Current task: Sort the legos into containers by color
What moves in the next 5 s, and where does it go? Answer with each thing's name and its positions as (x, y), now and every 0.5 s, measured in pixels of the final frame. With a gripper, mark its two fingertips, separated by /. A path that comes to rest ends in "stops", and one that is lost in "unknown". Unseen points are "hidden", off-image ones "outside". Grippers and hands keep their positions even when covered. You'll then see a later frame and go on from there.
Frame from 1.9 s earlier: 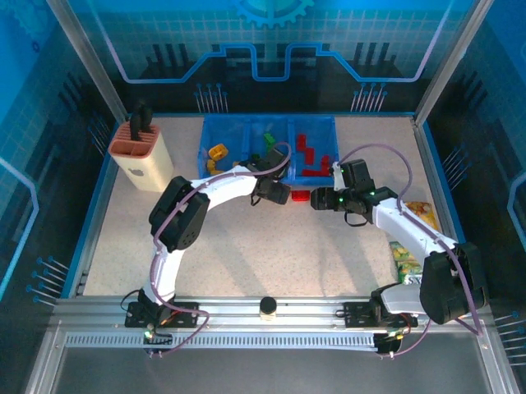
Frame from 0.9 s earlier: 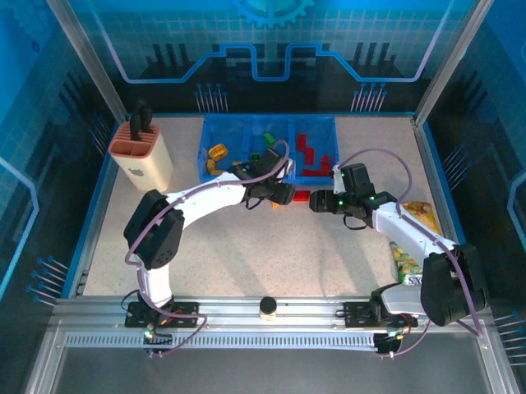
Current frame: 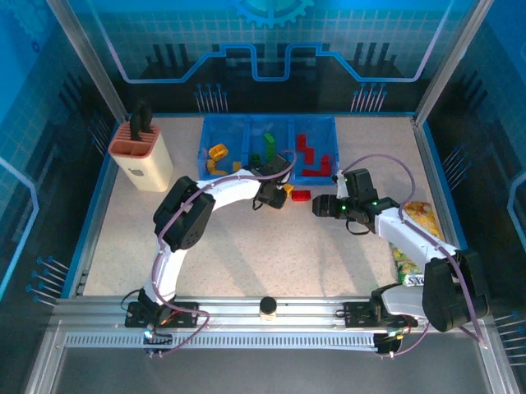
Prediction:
small sloped yellow lego: (286, 190) (286, 190) (286, 190) (286, 190) (286, 190) (286, 190) hidden (282, 190) (275, 198) hidden hidden
red lego brick: (301, 195) (301, 195) (301, 195) (301, 195) (301, 195) (301, 195) (301, 195) (298, 194) (309, 186) stops
rectangular yellow lego: (218, 152) (218, 152) hidden (226, 156) (228, 152) (228, 152) (228, 150) (228, 149) (228, 149) hidden hidden
robot's left gripper: (270, 198)/(278, 201) (249, 196)/(255, 198) (225, 152)/(232, 151) (227, 144)/(250, 147) (260, 189)/(279, 197) (270, 196)/(288, 202) (276, 186)/(295, 192) (279, 185)/(291, 188) (272, 193)/(281, 196) (241, 165)/(250, 165) (220, 149)/(231, 148)
robot's right gripper: (316, 206)/(334, 206) (316, 209)/(334, 210) (314, 209)/(332, 210) (318, 213)/(335, 215) (318, 213)/(334, 215) (317, 214)/(334, 216) (320, 214)/(336, 216) stops

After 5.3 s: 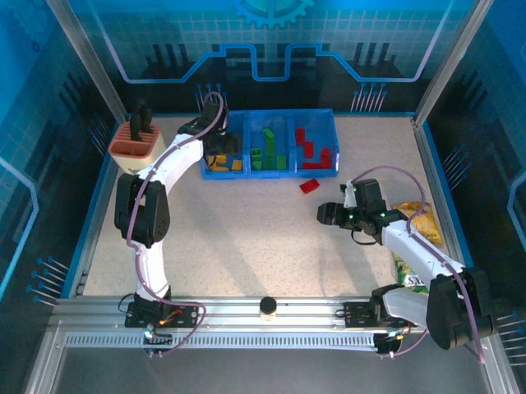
red lego brick: (309, 186) (309, 186) (310, 187) (310, 196) (310, 205) (312, 212) (313, 198) (311, 165) (308, 139) (308, 139) (312, 141)
robot's left gripper: (215, 147)/(235, 146) (205, 168)/(227, 166) (199, 203)/(220, 201) (195, 206)/(216, 204) (196, 207)/(216, 206) (195, 212)/(215, 209) (193, 212)/(213, 210) (189, 218)/(209, 216) (187, 223)/(206, 220) stops
robot's right gripper: (320, 214)/(337, 216) (313, 191)/(332, 195) (303, 187)/(323, 193) (303, 188)/(318, 192) (310, 200)/(321, 203) (308, 207)/(319, 209) (306, 192)/(314, 193) (311, 148)/(319, 150) (304, 133)/(311, 135) stops

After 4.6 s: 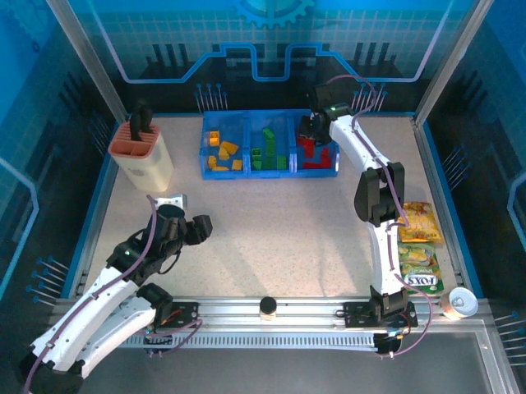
robot's left gripper: (187, 223)/(206, 220) (187, 223)/(207, 220) (187, 223)/(207, 220) (185, 212)/(207, 210) (181, 190)/(213, 191) (169, 181)/(202, 185) (161, 195)/(195, 194) (165, 217)/(197, 218) (165, 213)/(197, 215) (152, 215)/(185, 211) (149, 217)/(181, 211)
robot's right gripper: (303, 134)/(313, 137) (301, 134)/(315, 137) (303, 134)/(317, 137) (303, 128)/(324, 129) (315, 125)/(348, 122) (339, 170)/(374, 161) (363, 206)/(398, 204) (354, 221)/(386, 219) (364, 214)/(396, 217) (361, 214)/(394, 216) (359, 210)/(391, 212)

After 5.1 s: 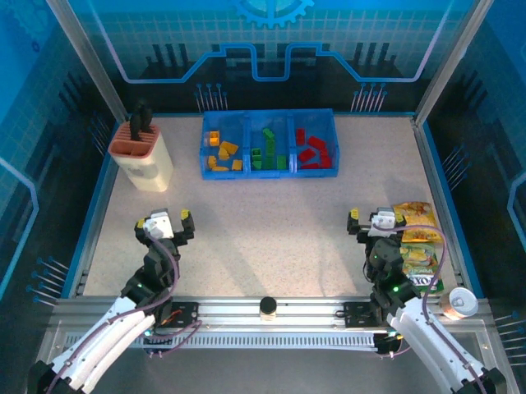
robot's left gripper: (149, 217)/(181, 210) (150, 212)/(182, 206) (146, 209)/(177, 201) (145, 207)/(176, 199) (155, 203)/(185, 198) (160, 194)/(190, 190) (169, 188)/(198, 187) (170, 187)/(198, 186) (163, 181)/(191, 179) (170, 188)/(198, 187) (168, 177)/(195, 176)
robot's right gripper: (358, 209)/(391, 211) (360, 205)/(392, 209) (364, 202)/(395, 208) (368, 199)/(397, 208) (374, 197)/(401, 209) (377, 198)/(403, 211) (374, 184)/(399, 196) (342, 196)/(369, 194) (344, 178)/(373, 176) (342, 187)/(371, 184) (344, 177)/(372, 175)

